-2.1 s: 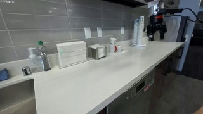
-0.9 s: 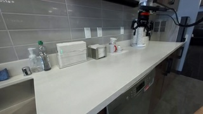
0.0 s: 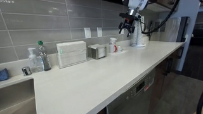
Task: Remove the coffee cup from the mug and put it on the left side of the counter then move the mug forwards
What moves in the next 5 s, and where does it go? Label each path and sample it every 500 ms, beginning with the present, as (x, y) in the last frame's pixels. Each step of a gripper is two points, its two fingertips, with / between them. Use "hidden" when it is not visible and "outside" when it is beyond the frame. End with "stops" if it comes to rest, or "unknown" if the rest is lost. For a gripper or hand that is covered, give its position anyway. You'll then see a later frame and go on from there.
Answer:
patterned paper coffee cup: (113, 43) (113, 43) (113, 43) (113, 43) (113, 43) (113, 43) (113, 43) (113, 41) (113, 39) (113, 37) (115, 37)
gripper: (127, 37)/(120, 34) (126, 37)/(119, 34) (121, 38)/(117, 34) (118, 39)/(116, 35) (116, 40)/(115, 37) (115, 41)/(114, 39) (114, 41)/(114, 39) (114, 42)/(113, 40) (114, 40)/(114, 39) (114, 35)/(114, 35) (118, 34)/(118, 34)

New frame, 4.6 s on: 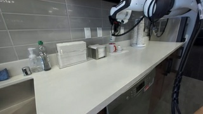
patterned paper coffee cup: (113, 36) (115, 37) (118, 38) (118, 40) (113, 45) (107, 50) (102, 54) (99, 56) (99, 56) stops
gripper: (114, 35)/(114, 34) (119, 34)/(119, 33) (122, 34)/(122, 34) (124, 35)/(123, 35) (118, 38)/(117, 37) (111, 44)/(111, 44) (105, 49)/(105, 49) (103, 51)/(102, 51) (107, 50)/(101, 49) (114, 41)/(104, 40) (120, 37)/(110, 37)

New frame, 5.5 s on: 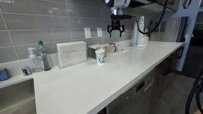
gripper: (120, 37)/(111, 37) (122, 39)/(115, 39) (121, 42)/(115, 44) (119, 44)/(113, 46) (118, 45)/(112, 47) (116, 46)/(113, 47) (115, 47)/(113, 47) (114, 46)/(113, 46) (114, 46)/(113, 46) (115, 46)/(114, 46) (118, 46)/(117, 46)

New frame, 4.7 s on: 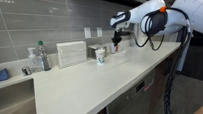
white mug with red handle: (113, 48) (116, 48) (119, 48) (121, 49) (122, 49) stops
white paper napkin: (118, 52) (119, 53) (122, 53) (124, 53) (126, 54) stops
gripper: (116, 46)/(115, 46) (120, 47)/(118, 47) (123, 47)/(122, 47) (125, 45)/(124, 46) (127, 47)/(126, 47) (130, 45)/(126, 46) (129, 37)/(122, 38) (124, 31)/(115, 33) (124, 31)/(115, 32) (124, 31)/(115, 32) (129, 35)/(121, 36)

